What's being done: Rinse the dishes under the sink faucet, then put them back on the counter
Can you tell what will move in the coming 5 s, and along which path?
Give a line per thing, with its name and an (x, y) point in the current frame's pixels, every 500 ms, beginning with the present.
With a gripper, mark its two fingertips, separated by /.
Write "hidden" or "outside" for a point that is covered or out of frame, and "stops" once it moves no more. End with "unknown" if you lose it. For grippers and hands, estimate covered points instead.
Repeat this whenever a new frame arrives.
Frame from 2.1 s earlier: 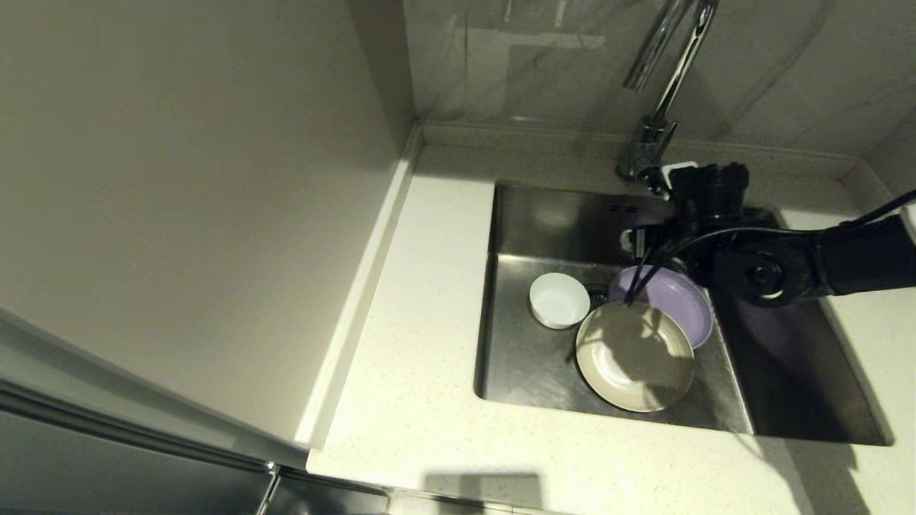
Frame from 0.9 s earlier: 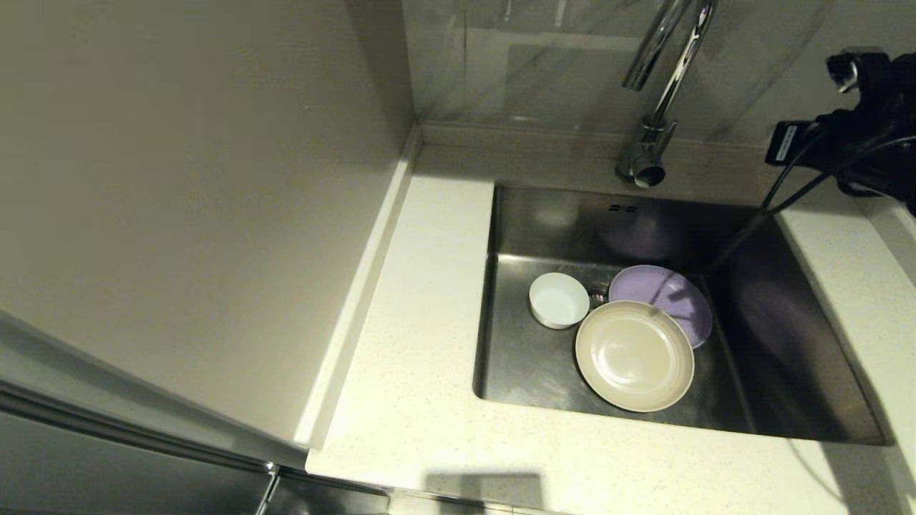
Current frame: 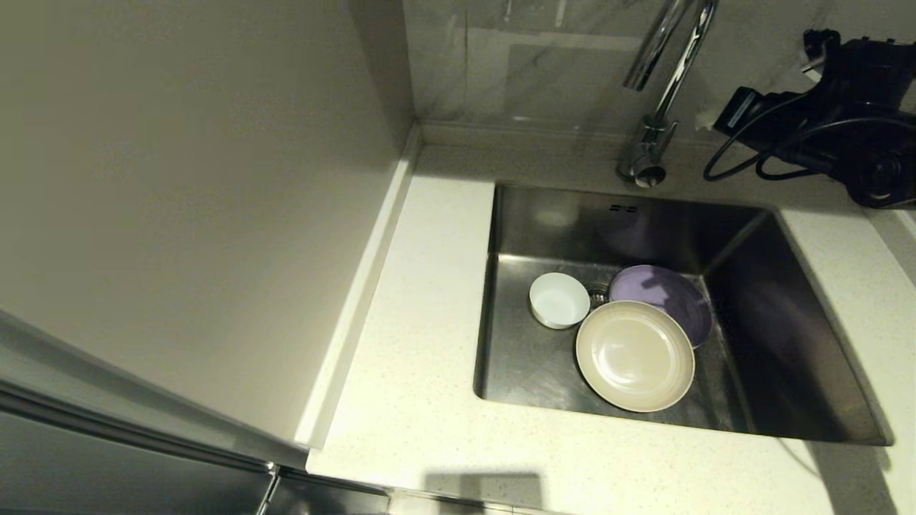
robot's right gripper: (705, 96)/(706, 97) (676, 102)/(677, 102) (661, 107)/(661, 108) (668, 127)/(669, 127) (697, 98)/(698, 99) (751, 106)/(752, 106) (815, 230)/(817, 230) outside outside outside outside

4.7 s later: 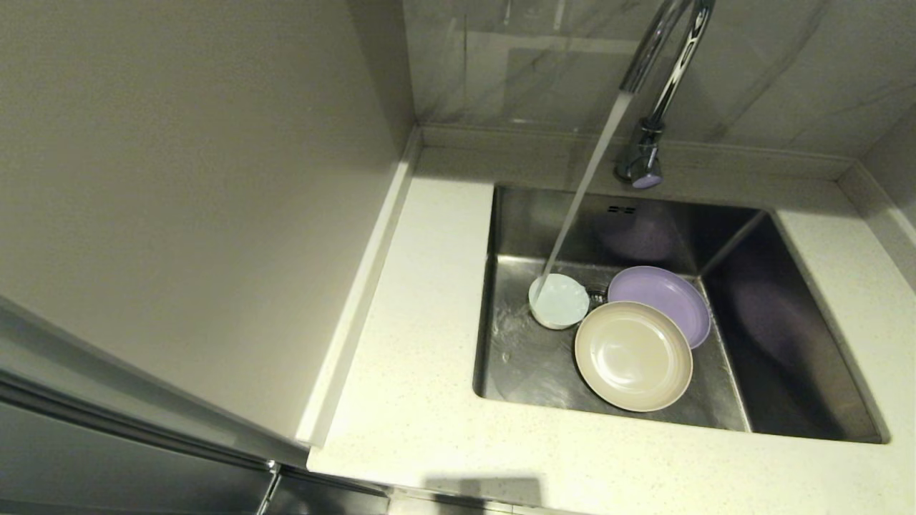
robot's right gripper: outside outside outside outside outside outside outside outside outside (866, 146)/(867, 147) (738, 164)/(740, 164)

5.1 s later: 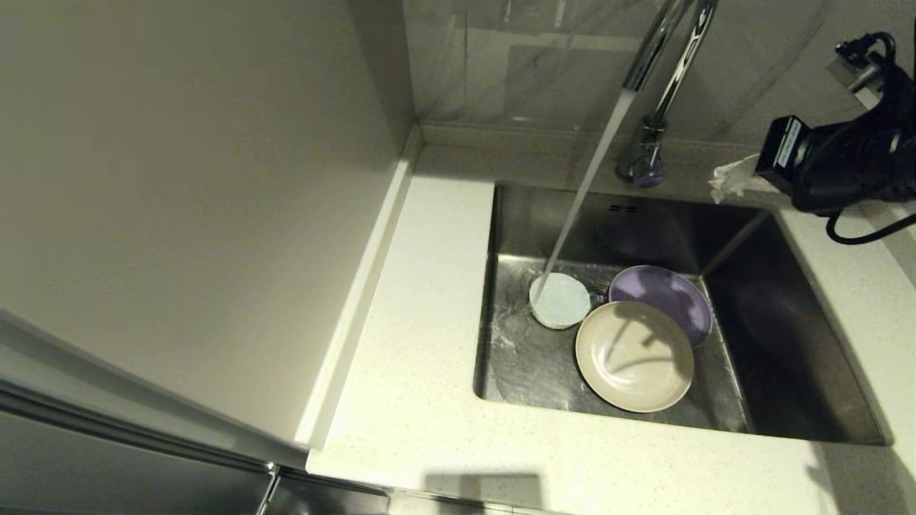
robot's right gripper: (718, 162)/(719, 163) (656, 168)/(657, 169) (651, 158)/(652, 159) (650, 138)/(651, 138) (649, 113)/(650, 114) (649, 114)/(649, 114) (654, 92)/(655, 92) (709, 71)/(710, 72) (739, 167)/(740, 167) (724, 224)/(725, 224) (716, 236)/(717, 235)

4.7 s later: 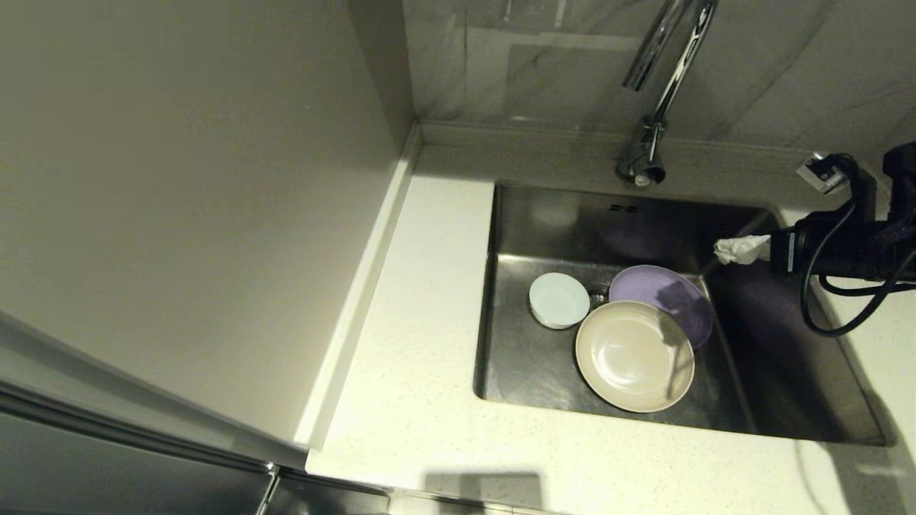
robot's right gripper: (723, 228)/(724, 228) (714, 232)/(715, 231) (705, 247)/(724, 231) (703, 279)/(728, 251) (690, 312)/(714, 282) (674, 310)/(688, 292) (673, 303)/(674, 302) (674, 292)/(675, 291) (670, 294)/(684, 279) (666, 309)/(685, 285) (668, 310)/(684, 291)

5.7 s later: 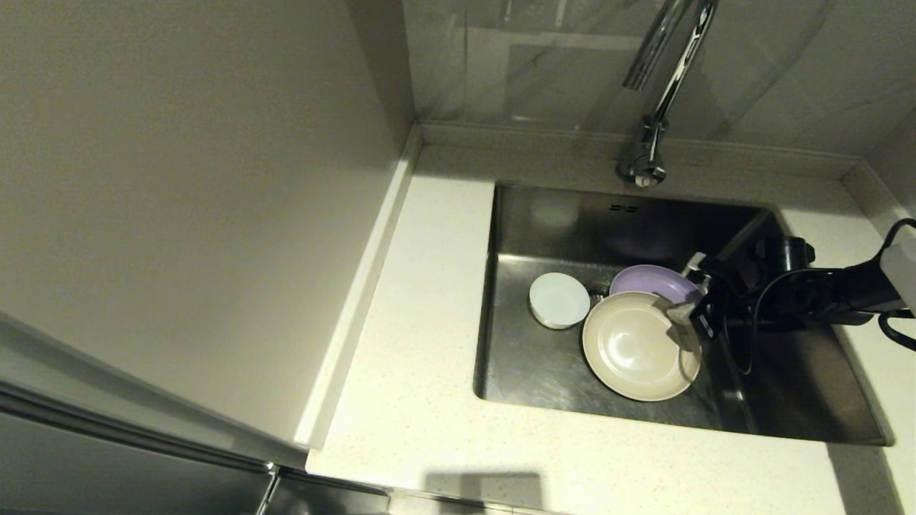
beige plate: (641, 346) (680, 307) (736, 222) (855, 65) (909, 13) hidden hidden (853, 166) (832, 153) (815, 132) (788, 183)
robot's right gripper: (676, 296)/(677, 295) (717, 258)/(718, 258) (794, 177)/(795, 176) outside outside outside outside outside outside (891, 137)/(893, 136) (877, 142)/(879, 141)

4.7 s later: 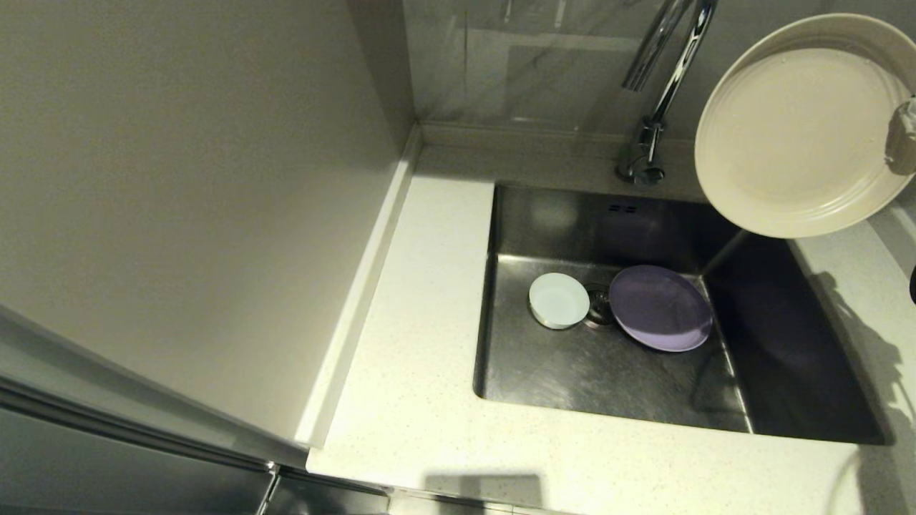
beige plate: (811, 126) (788, 181) (813, 125) (826, 148) (839, 160) (836, 185) (842, 178) (838, 184) (834, 187) (825, 199) (817, 205)
robot's right gripper: (913, 88)/(914, 88) (880, 135)/(882, 134) (913, 95)/(915, 95) outside outside (913, 167)/(915, 167) outside outside (907, 163)/(909, 163) (872, 174)/(912, 171) (871, 156)/outside

